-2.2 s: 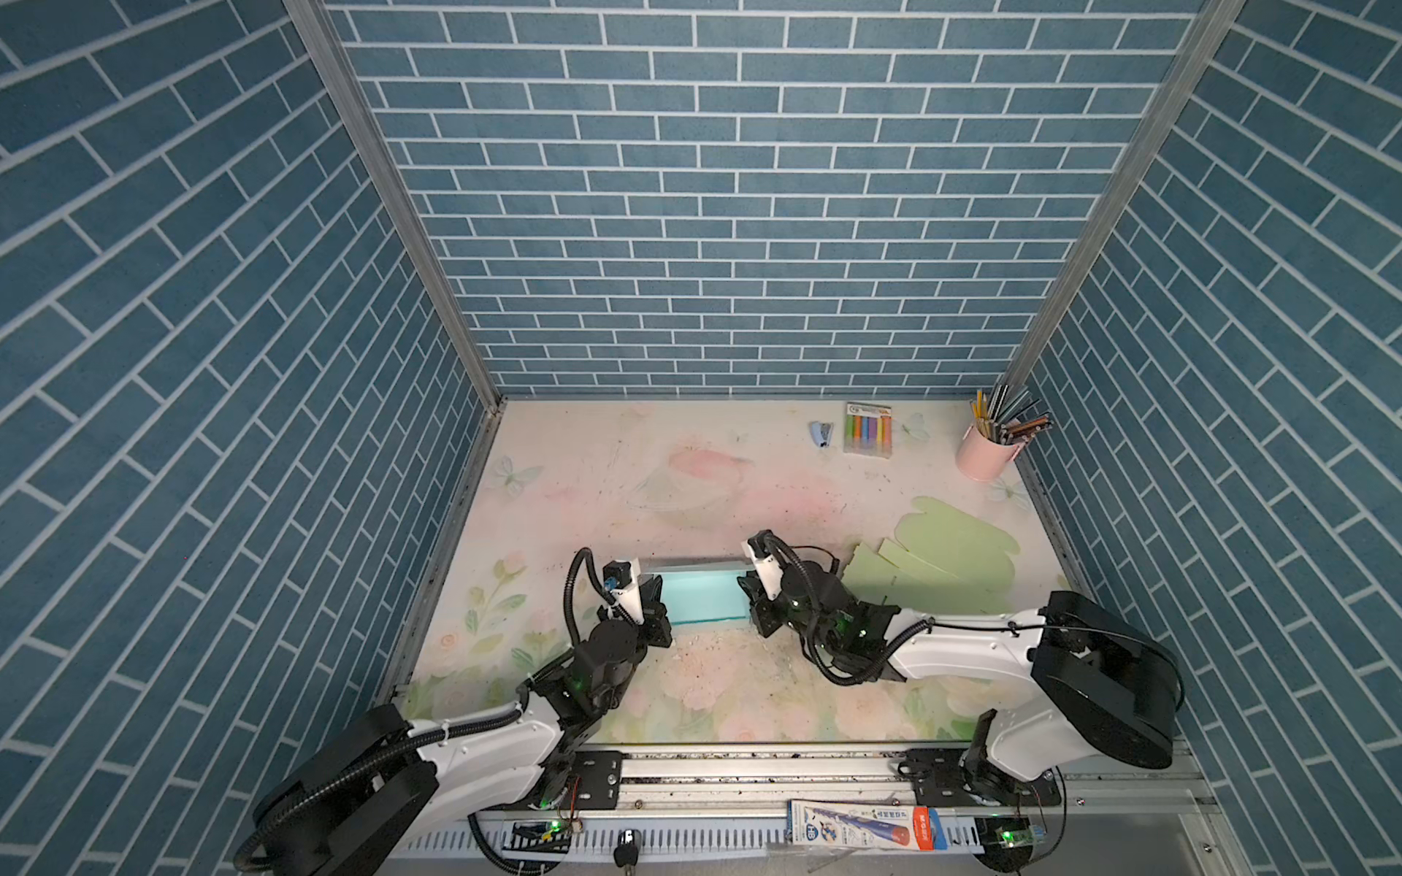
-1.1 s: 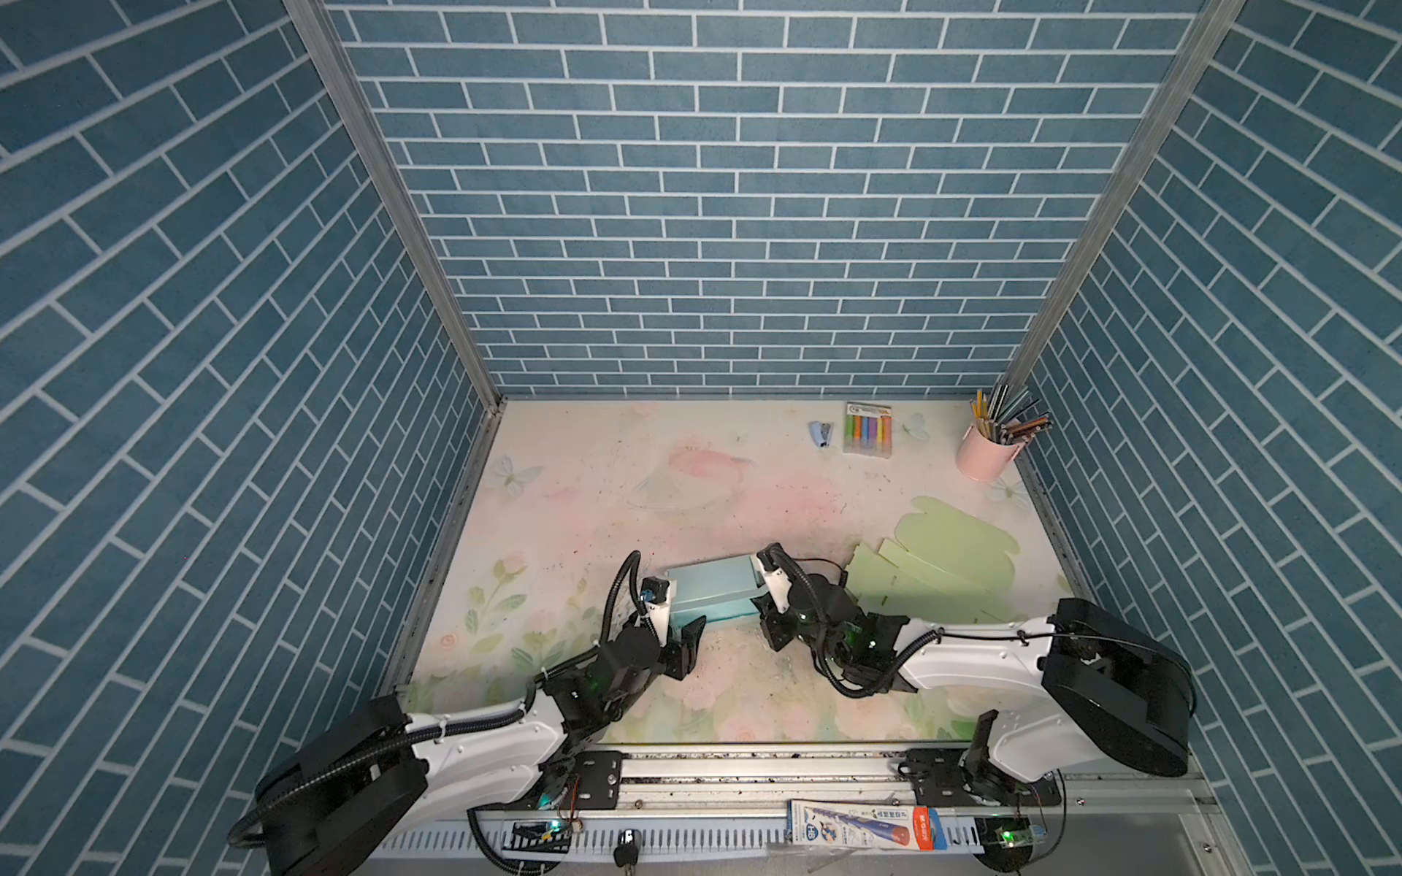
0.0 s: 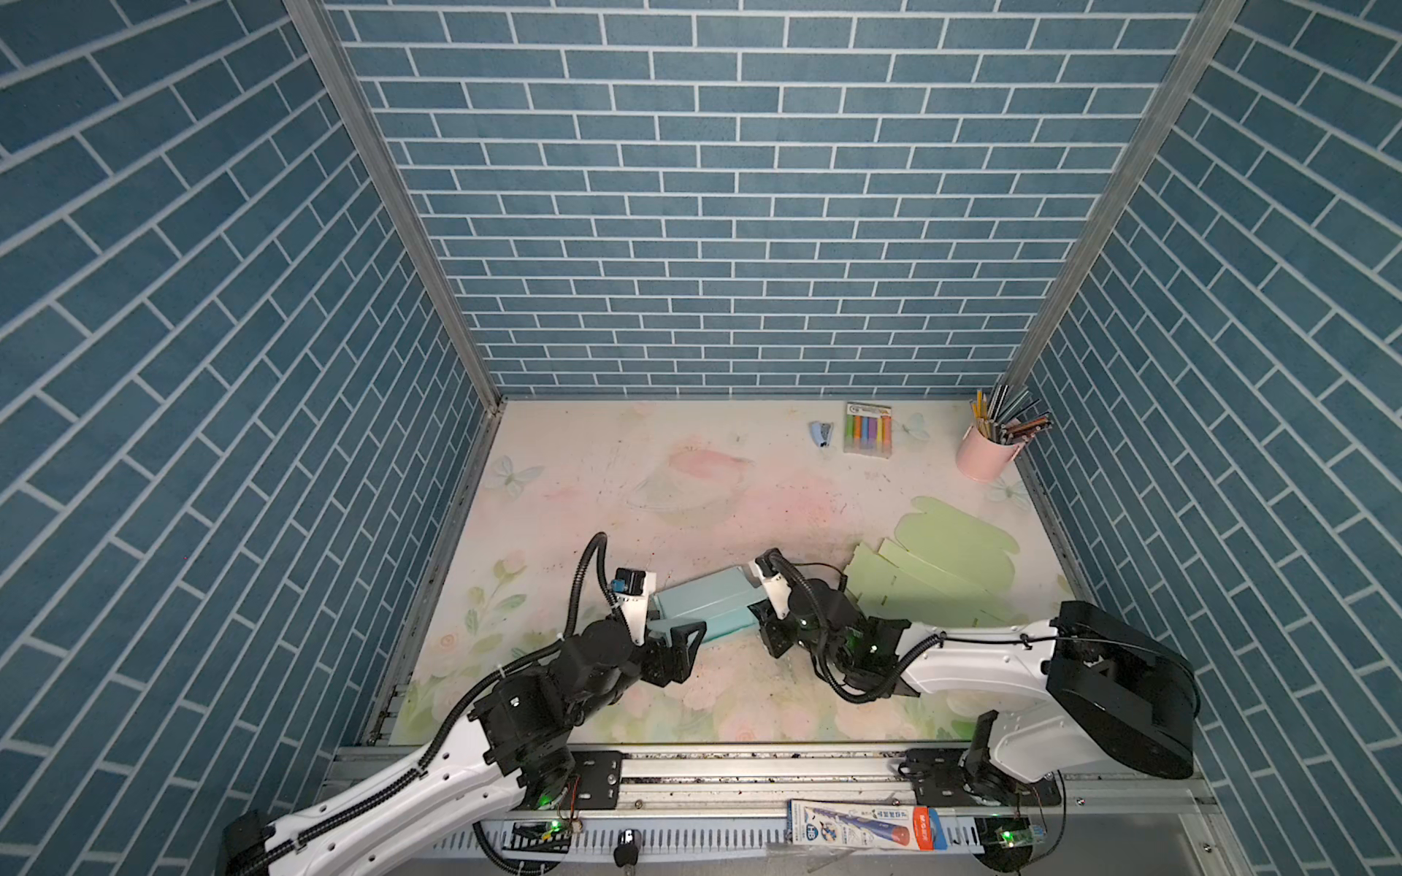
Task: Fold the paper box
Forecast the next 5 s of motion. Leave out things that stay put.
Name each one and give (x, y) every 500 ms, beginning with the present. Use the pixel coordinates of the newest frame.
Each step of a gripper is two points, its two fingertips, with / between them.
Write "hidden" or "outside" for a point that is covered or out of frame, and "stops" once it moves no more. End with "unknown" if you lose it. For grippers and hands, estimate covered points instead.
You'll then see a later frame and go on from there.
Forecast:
robot's left gripper: (662, 615)/(705, 627) (657, 585)/(701, 597) (641, 589)/(686, 591) (647, 608)/(691, 612) (650, 611)/(694, 614) (655, 615)/(700, 618) (667, 598)/(711, 602) (667, 581)/(712, 587) (680, 606)/(726, 620) (680, 645)/(726, 657) (675, 662)/(722, 672)
robot's right gripper: (747, 602)/(754, 597) (747, 603)/(754, 597) (748, 604)/(756, 598) (782, 607)/(792, 600) (755, 569)/(770, 560) (738, 598)/(751, 589) (752, 607)/(763, 599) (763, 611)/(775, 603) (765, 626)/(778, 617) (761, 638)/(781, 626) (758, 644)/(784, 629)

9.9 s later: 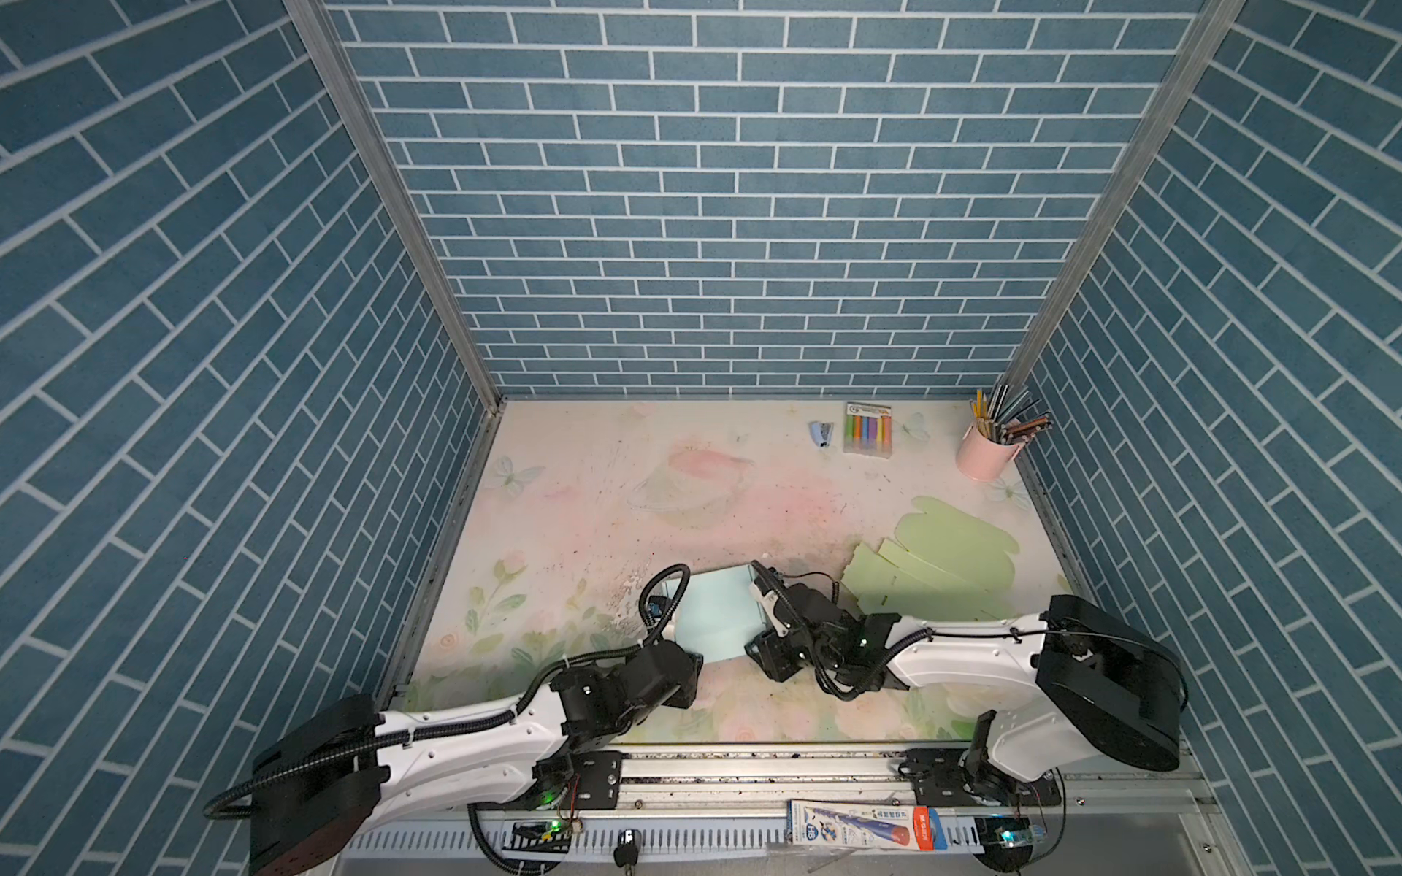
robot's left gripper: (675, 656)/(701, 659) (675, 651)/(700, 654) (673, 649)/(698, 653) (672, 648)/(696, 652) (669, 643)/(691, 646) (668, 638)/(695, 643) (659, 632)/(695, 638) (703, 650)/(731, 661) (739, 652)/(759, 662) (732, 643)/(748, 649) (721, 643)/(737, 650)
robot's right gripper: (747, 650)/(766, 638) (751, 642)/(777, 626) (728, 572)/(755, 556) (716, 584)/(739, 566) (713, 585)/(732, 568) (713, 582)/(730, 567) (716, 579)/(736, 563) (733, 556)/(758, 541) (729, 573)/(750, 560) (730, 584)/(746, 572) (726, 598)/(741, 586)

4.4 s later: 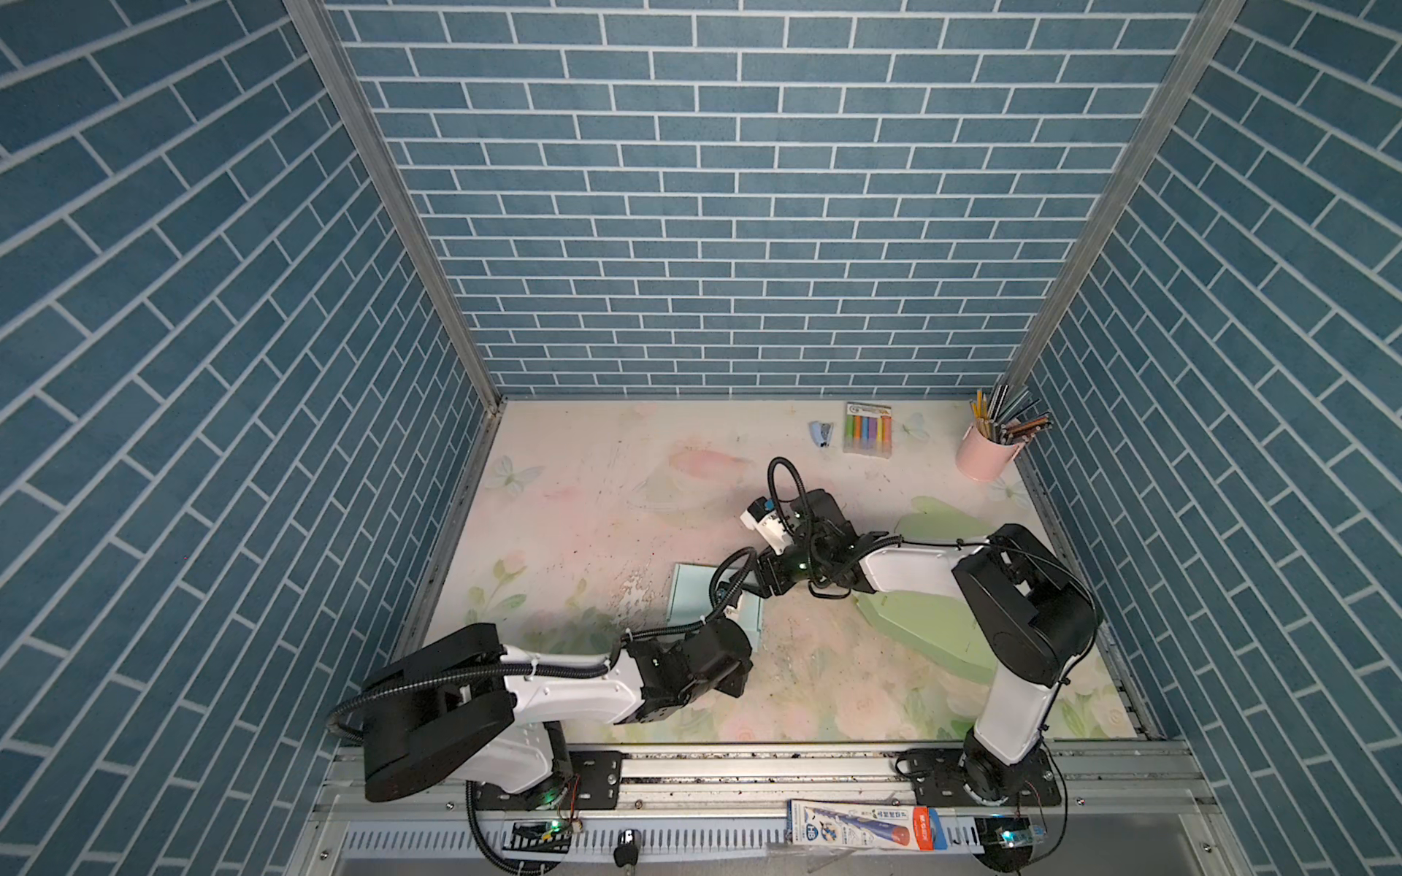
robot's left gripper: (732, 643)/(749, 650) (722, 644)/(738, 650) (716, 642)/(732, 648) (698, 654)/(719, 662) (662, 612)/(663, 612) (663, 608)/(663, 608) (665, 606)/(666, 605) (666, 601)/(666, 601) (670, 614)/(671, 614) (658, 585)/(683, 585) (647, 549)/(680, 546)
robot's right gripper: (730, 584)/(747, 572) (727, 598)/(742, 586) (724, 599)/(739, 586) (725, 602)/(745, 589) (709, 573)/(728, 561) (703, 581)/(720, 570) (705, 577)/(716, 570) (698, 567)/(709, 561) (700, 564)/(723, 552) (726, 622)/(755, 602) (720, 626)/(749, 614)

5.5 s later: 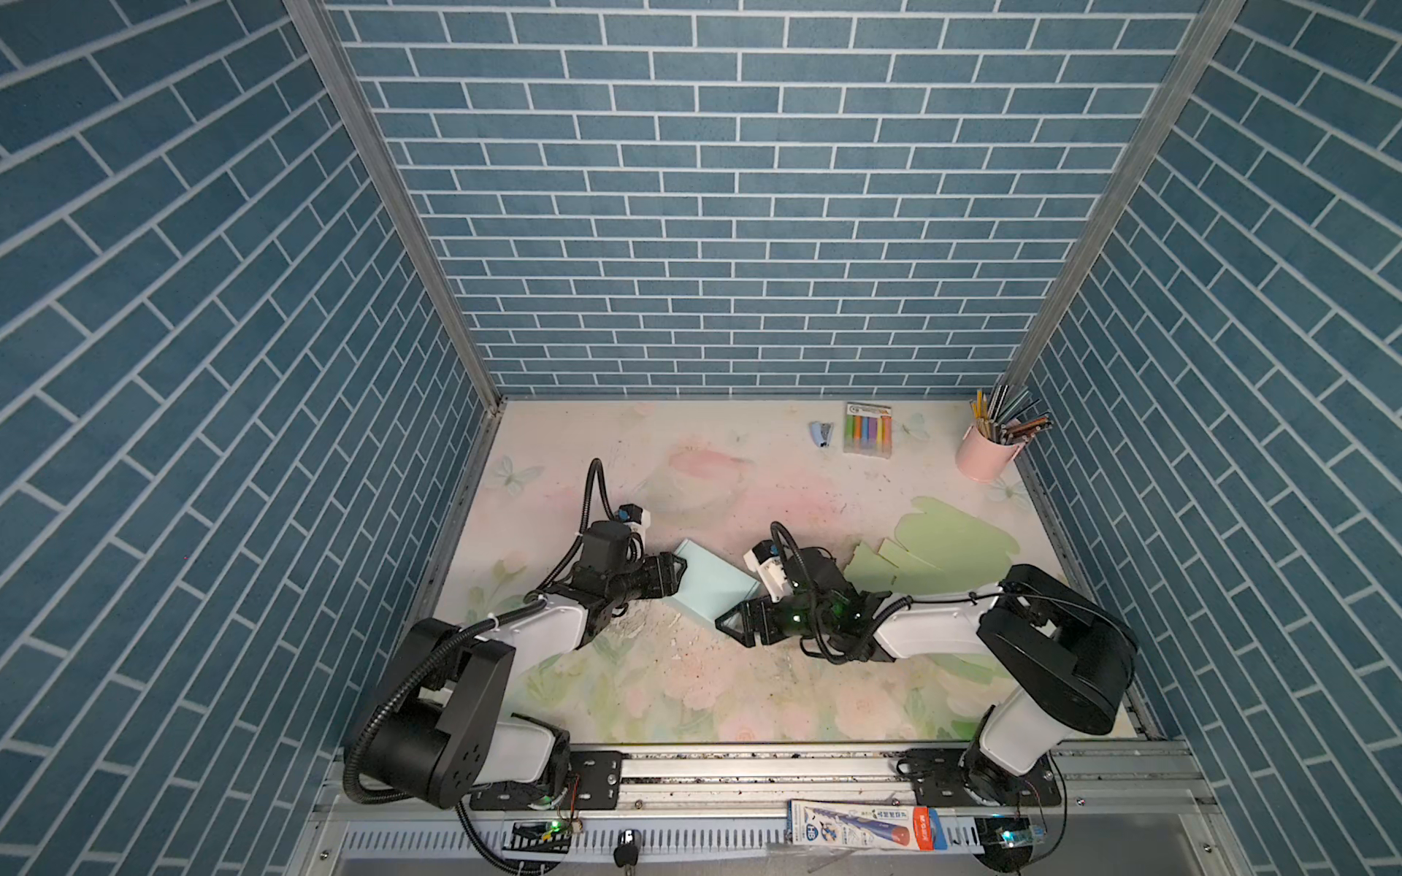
light blue paper box: (710, 587) (700, 551) (697, 497) (703, 480) stops
flat green paper box blank: (942, 585) (942, 585) (942, 585) (942, 585) (942, 585) (942, 585) (942, 585) (942, 585) (936, 578) (929, 572) (870, 580)
robot's left gripper: (655, 565)/(685, 563) (651, 558)/(676, 555) (655, 501)/(677, 497) (667, 475)/(688, 470) (649, 480)/(683, 471) (640, 505)/(677, 498) (697, 556)/(737, 566) (691, 564)/(732, 573) (690, 565)/(731, 573) (690, 565)/(731, 573) (678, 553)/(721, 559)
robot's right gripper: (718, 622)/(745, 615) (713, 574)/(734, 570) (709, 497)/(730, 497) (719, 474)/(741, 475) (725, 472)/(756, 472) (758, 483)/(796, 474) (827, 561)/(870, 551) (837, 581)/(872, 569) (848, 580)/(865, 572) (858, 581)/(866, 578) (830, 584)/(831, 584)

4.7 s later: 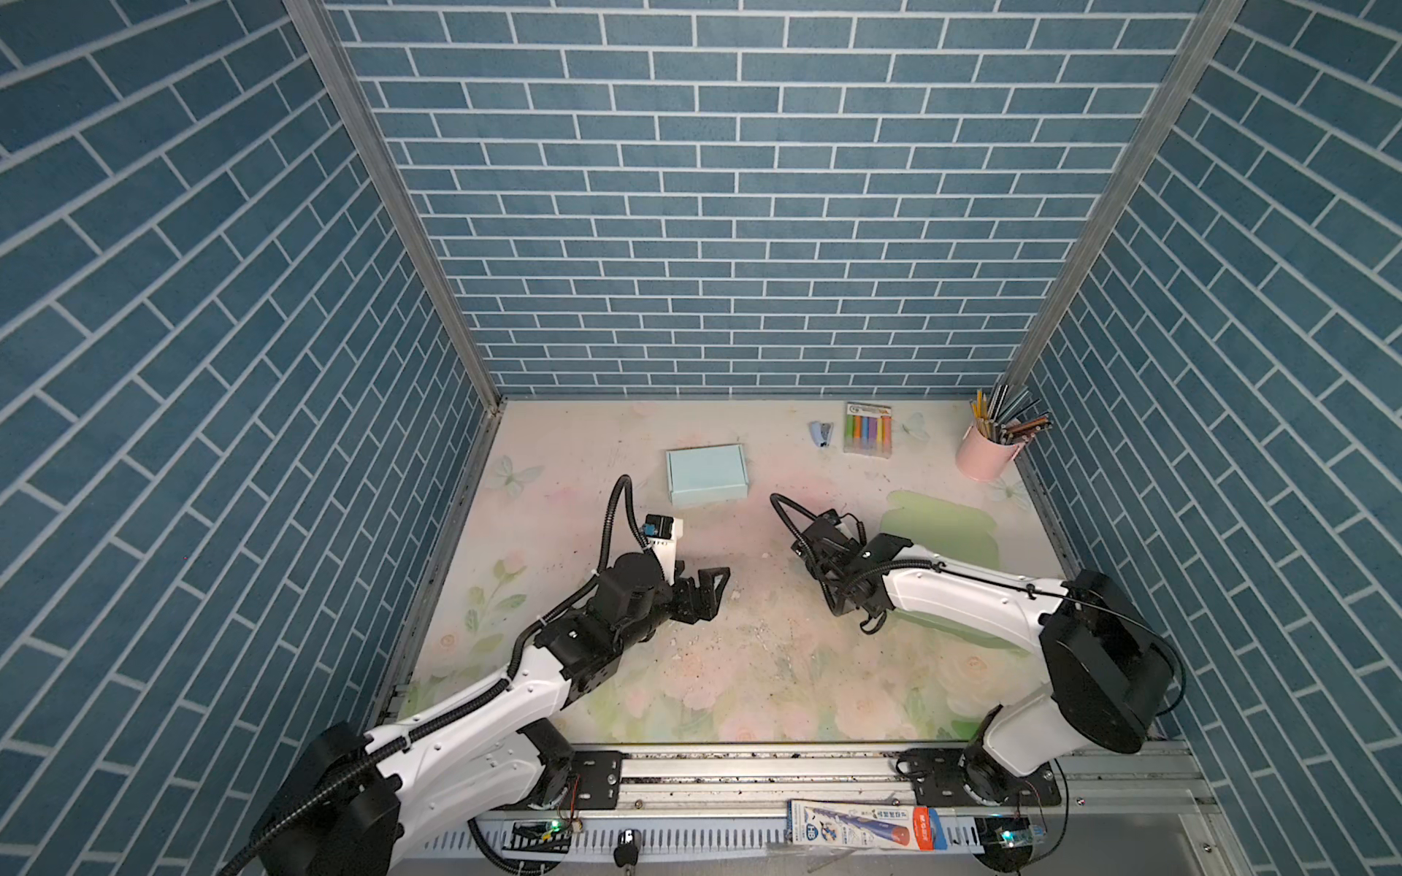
flat green paper box blank: (927, 569) (833, 586) (757, 600) (752, 602) (756, 602) (756, 602) (743, 618) (747, 626) stops
robot's left gripper: (686, 564)/(728, 571) (659, 544)/(701, 546) (658, 552)/(699, 552) (668, 570)/(708, 573) (675, 585)/(712, 590) (679, 581)/(716, 588) (679, 583)/(716, 590) (679, 585)/(715, 592) (681, 600)/(716, 606) (689, 610)/(720, 617) (717, 598)/(721, 599)
robot's right gripper: (860, 578)/(864, 576) (772, 607)/(773, 607) (750, 680)/(753, 675) (786, 634)/(811, 617) (815, 637)/(842, 638) (817, 634)/(834, 637) (820, 623)/(820, 623) (827, 618)/(828, 618) (820, 621)/(831, 619) (821, 608)/(824, 608) (825, 599)/(826, 598)

